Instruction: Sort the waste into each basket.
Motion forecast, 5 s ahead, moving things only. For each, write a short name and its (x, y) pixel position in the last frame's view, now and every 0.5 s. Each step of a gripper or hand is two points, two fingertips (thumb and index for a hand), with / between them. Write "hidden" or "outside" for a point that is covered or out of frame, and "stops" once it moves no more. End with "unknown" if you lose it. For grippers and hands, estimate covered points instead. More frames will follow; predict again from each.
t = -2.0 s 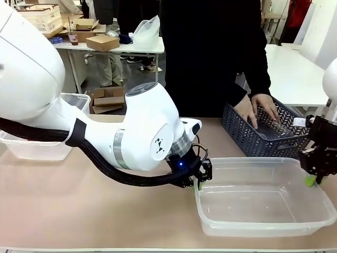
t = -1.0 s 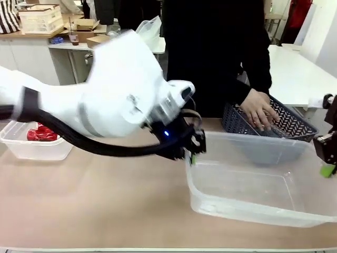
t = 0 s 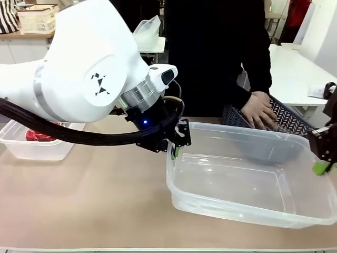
large clear plastic bin: (253, 175) (236, 158) (216, 142) (185, 129) (176, 121) stops
clear cylindrical bottle: (270, 130) hidden hidden (271, 129) (271, 128) (271, 116) (272, 104) (184, 56) (185, 100) (177, 122) (174, 131)
clear plastic cup: hidden hidden hidden hidden hidden hidden hidden hidden hidden (233, 70) (216, 79)
hand on the left: (269, 107)/(276, 119) (259, 105)/(265, 118) (252, 105)/(257, 120) (258, 115)/(262, 134) (253, 112)/(258, 126) (257, 103)/(257, 116) (261, 94)/(256, 105) (177, 35)/(171, 51) (186, 64)/(180, 84) (209, 47)/(209, 63) (216, 43)/(219, 59)
hand on the right: (258, 108)/(272, 118) (256, 105)/(271, 117) (256, 104)/(271, 116) (260, 109)/(273, 120) (255, 111)/(277, 123) (251, 110)/(268, 118) (247, 109)/(259, 112) (253, 111)/(260, 123) (250, 111)/(259, 125) outside outside
robot's left gripper: (179, 155)/(177, 155) (174, 151)/(172, 152) (149, 133)/(147, 134) (126, 124)/(124, 125) (126, 111)/(125, 112) stops
robot's right gripper: (323, 175)/(319, 174) (310, 160)/(308, 160) (278, 129)/(275, 129) (243, 115)/(241, 115) (237, 115)/(235, 114) stops

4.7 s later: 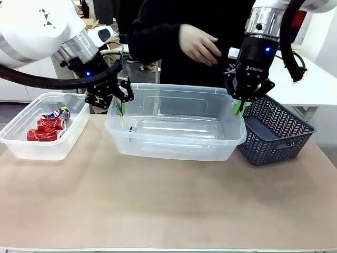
large clear plastic bin: (176, 122) (176, 122) (176, 122) (176, 122) (176, 122) (176, 122) (176, 122) (176, 122) (173, 112) (169, 99) (168, 97)
clear cylindrical bottle: (174, 131) (174, 132) (174, 132) (174, 132) (174, 133) (174, 133) (174, 133) (174, 133) (171, 122) (167, 108) (166, 106)
clear plastic cup: (233, 70) (206, 85) (178, 100) (151, 115) (149, 115) (147, 115) (146, 115) (146, 115) (146, 106) (144, 94) (145, 92)
water bottle with pink label and blue cap: hidden hidden hidden (208, 60) (202, 86) (196, 113) (194, 118) (194, 118) (191, 109) (187, 97) (187, 95)
hand on the left: (218, 40)/(221, 55) (214, 45)/(218, 61) (211, 50)/(215, 66) (207, 55)/(212, 72) (193, 68)/(193, 82) (178, 80)/(173, 91) (139, 75)/(153, 99) (129, 69)/(152, 96) (131, 65)/(151, 91) (134, 60)/(149, 87) (135, 62)/(148, 87)
hand on the right: outside outside outside (216, 61)/(215, 76) (217, 67)/(219, 80) (218, 73)/(222, 85) (220, 72)/(205, 99) (225, 70)/(202, 104) (221, 70)/(201, 100) (216, 69)/(200, 94) (213, 69)/(201, 94)
robot's left gripper: (126, 113)/(124, 114) (126, 113)/(124, 114) (126, 113)/(124, 114) (126, 113)/(124, 114) (126, 113)/(124, 114) (126, 113)/(124, 114) (126, 113)/(124, 114) (126, 113)/(124, 114) (125, 103)/(123, 104) (125, 90)/(124, 91) (129, 91)/(127, 92)
robot's right gripper: (238, 115)/(235, 114) (238, 115)/(235, 114) (238, 115)/(235, 114) (238, 115)/(235, 114) (238, 115)/(235, 114) (238, 115)/(235, 114) (238, 115)/(235, 114) (238, 115)/(235, 114) (234, 107)/(232, 106) (226, 93)/(223, 93) (223, 91)/(220, 90)

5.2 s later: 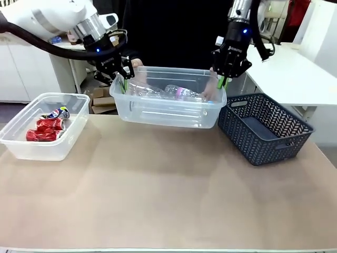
large clear plastic bin: (168, 98) (168, 98) (168, 98) (169, 99) (170, 101) (170, 102) (170, 101) (165, 100) (166, 98) (161, 92) (127, 104)
clear cylindrical bottle: (166, 106) (166, 107) (167, 107) (167, 109) (168, 110) (169, 112) (168, 111) (164, 110) (165, 109) (155, 99) (117, 107)
clear plastic cup: (146, 92) (146, 92) (146, 93) (147, 94) (148, 96) (149, 98) (148, 99) (144, 97) (145, 95) (147, 85) (135, 93)
water bottle with pink label and blue cap: (187, 95) (187, 95) (187, 96) (188, 97) (188, 98) (188, 100) (188, 100) (184, 98) (184, 97) (177, 93) (135, 112)
hand on the left: (136, 63)/(148, 87) (136, 64)/(148, 88) (136, 64)/(148, 88) (136, 66)/(149, 89) (136, 68)/(149, 90) (136, 70)/(149, 91) (136, 70)/(149, 91) (130, 69)/(144, 90) (130, 68)/(141, 89) (131, 68)/(129, 79) (130, 81)/(121, 90)
hand on the right: (213, 69)/(201, 94) (213, 69)/(201, 95) (213, 69)/(201, 95) (214, 70)/(201, 96) (214, 72)/(201, 97) (215, 73)/(201, 98) (213, 74)/(201, 98) (208, 71)/(197, 96) (208, 70)/(198, 94) (203, 72)/(194, 100) (185, 83)/(183, 103)
robot's left gripper: (129, 91)/(127, 92) (128, 91)/(126, 92) (130, 90)/(123, 93) (136, 82)/(117, 90) (131, 77)/(108, 87) (132, 78)/(106, 89) (111, 80)/(78, 91) (102, 87)/(69, 100) (41, 79)/(41, 111) (61, 77)/(51, 105) (59, 78)/(49, 105)
robot's right gripper: (223, 90)/(220, 90) (222, 90)/(220, 90) (225, 91)/(217, 88) (229, 86)/(213, 81) (235, 82)/(211, 74) (236, 84)/(210, 76) (278, 75)/(247, 64) (295, 85)/(263, 69) (313, 105)/(299, 73) (316, 94)/(304, 59) (316, 95)/(304, 60)

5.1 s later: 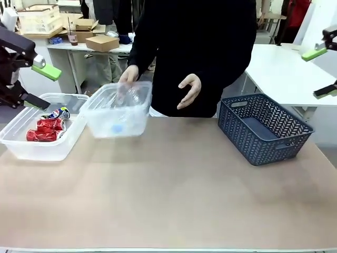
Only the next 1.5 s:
large clear plastic bin: (117, 110) (109, 129) stops
clear cylindrical bottle: (107, 112) (103, 126) stops
clear plastic cup: (130, 98) (126, 114) stops
water bottle with pink label and blue cap: (123, 119) (119, 141) stops
hand on the left: (129, 86)/(121, 96) (120, 94)/(114, 98) outside outside
hand on the right: (180, 86)/(181, 102) (190, 84)/(185, 91) (209, 108)/(211, 114) (211, 113)/(214, 118)

